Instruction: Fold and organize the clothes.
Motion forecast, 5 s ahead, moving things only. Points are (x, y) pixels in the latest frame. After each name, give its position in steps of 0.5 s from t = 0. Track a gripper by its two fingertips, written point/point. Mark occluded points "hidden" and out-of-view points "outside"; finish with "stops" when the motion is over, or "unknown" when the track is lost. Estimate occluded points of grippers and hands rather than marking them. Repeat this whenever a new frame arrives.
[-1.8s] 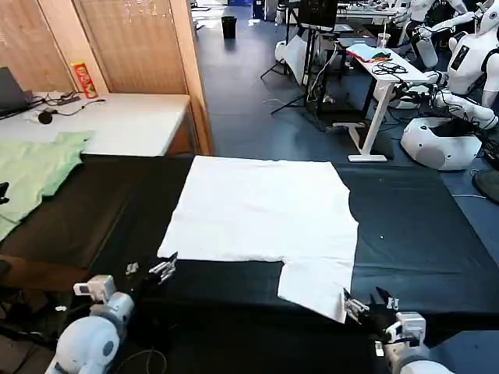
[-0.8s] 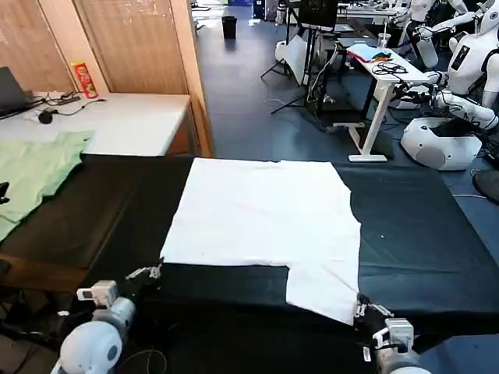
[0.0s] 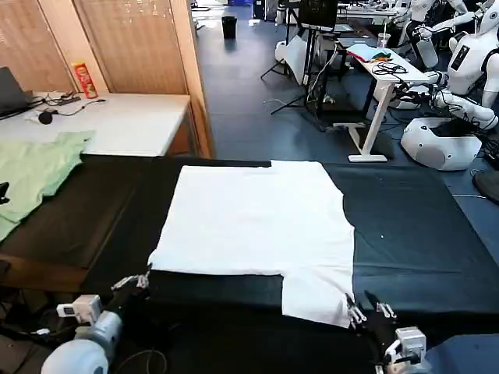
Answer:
white T-shirt with logo: (261, 223) (261, 223) (260, 228) (259, 227) (257, 216) (256, 213) (256, 213) (255, 214) (250, 218) (243, 226) (237, 232)
robot's left gripper: (153, 264)/(153, 264) (153, 265)/(153, 265) (146, 267)/(146, 267) (149, 244)/(149, 244) (155, 225)/(155, 225) (141, 220)/(166, 217) (143, 234)/(167, 231) (154, 240)/(154, 240) (147, 252)/(147, 252) (133, 273)/(133, 273) (109, 263)/(139, 262)
robot's right gripper: (339, 295)/(368, 291) (344, 296)/(347, 295) (352, 305)/(353, 305) (355, 255)/(356, 255) (339, 227)/(340, 226) (326, 228)/(350, 224) (329, 257)/(354, 251) (336, 259)/(341, 258) (347, 276)/(352, 275) (346, 290)/(352, 289) (329, 276)/(358, 269)

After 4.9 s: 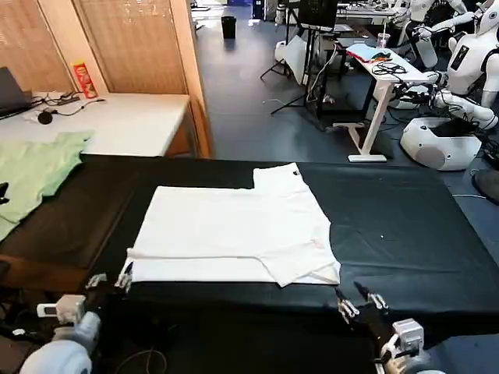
white T-shirt with logo: (237, 232) (237, 232) (237, 232) (237, 232) (237, 232) (237, 232) (237, 232) (236, 232) (236, 231) (235, 239) (233, 246)
robot's left gripper: (113, 264)/(142, 263) (112, 240)/(141, 237) (149, 192)/(172, 190) (156, 189)/(178, 186) (157, 184)/(178, 181) (160, 185)/(170, 184) (165, 184)/(168, 183) (163, 179)/(167, 178) (152, 183)/(157, 182) (144, 208)/(148, 208) (137, 234)/(142, 234)
robot's right gripper: (331, 281)/(360, 274) (332, 231)/(358, 225) (314, 183)/(337, 179) (294, 174)/(315, 172) (294, 176)/(314, 174) (298, 179)/(306, 178) (298, 180)/(299, 180) (299, 170)/(299, 170) (319, 174)/(319, 174) (324, 210)/(325, 209) (318, 239)/(319, 238)

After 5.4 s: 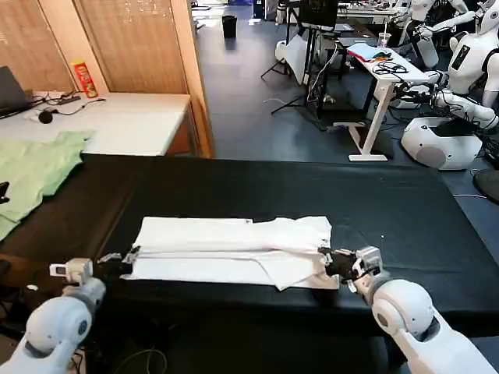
white T-shirt with logo: (232, 252) (232, 252) (232, 252) (232, 252) (238, 252) (239, 252) (239, 252) (239, 252) (241, 252) (219, 250) (202, 249)
robot's left gripper: (126, 246)/(152, 246) (125, 231)/(151, 231) (141, 216)/(164, 212) (151, 219)/(155, 218) (153, 219)/(153, 219) (143, 210)/(166, 208) (138, 226)/(162, 222) (140, 246)/(164, 241) (153, 247)/(158, 246) (141, 238)/(141, 238) (108, 225)/(108, 225)
robot's right gripper: (309, 249)/(332, 240) (320, 221)/(345, 215) (316, 214)/(339, 212) (314, 216)/(322, 216) (325, 217)/(326, 217) (322, 215)/(347, 213) (335, 217)/(362, 215) (335, 217)/(362, 215) (334, 217)/(361, 215) (335, 217)/(362, 215) (338, 222)/(366, 220)

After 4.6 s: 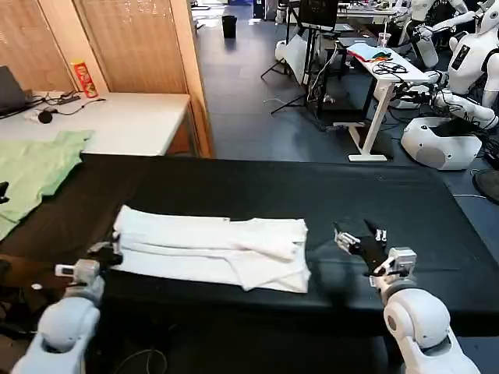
white T-shirt with logo: (213, 250) (200, 249) (213, 250) (227, 251) (232, 252) (232, 252) (232, 252) (232, 252) (232, 252) (211, 246) (175, 234)
robot's left gripper: (131, 234)/(131, 234) (119, 226)/(119, 226) (213, 229)/(213, 229) (260, 233)/(260, 233) (262, 239)/(288, 240) (212, 223)/(239, 225) (182, 225)/(208, 225) (183, 236)/(202, 229) (193, 241)/(195, 240) (178, 234)/(178, 234) (107, 201)/(107, 201)
robot's right gripper: (337, 218)/(364, 216) (340, 223)/(368, 221) (353, 236)/(382, 235) (354, 240)/(383, 240) (338, 237)/(366, 234) (281, 246)/(306, 237) (283, 254)/(308, 243) (291, 241)/(319, 234) (292, 240)/(321, 233) (299, 238)/(329, 232) (299, 238)/(328, 232)

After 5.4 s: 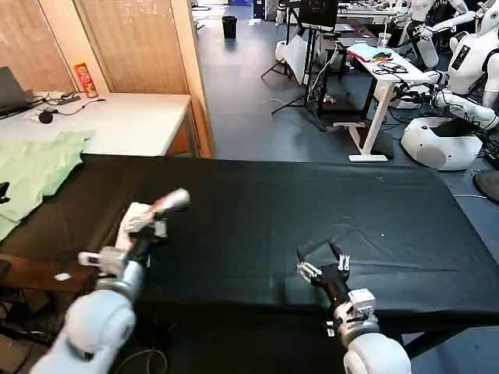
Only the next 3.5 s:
white T-shirt with logo: (147, 225) (188, 237) (223, 247) (235, 246) (248, 245) (255, 245) stops
robot's left gripper: (148, 207)/(148, 207) (225, 221)/(251, 225) (227, 215)/(254, 221) (196, 215)/(224, 222) (182, 219)/(210, 224) (164, 227)/(193, 230) (155, 248)/(185, 249) (137, 283)/(168, 283)
robot's right gripper: (301, 242)/(329, 237) (295, 251)/(322, 245) (272, 253)/(298, 250) (266, 247)/(278, 247) (275, 249)/(276, 249) (302, 239)/(325, 238) (331, 247)/(361, 241) (341, 299)/(375, 298)

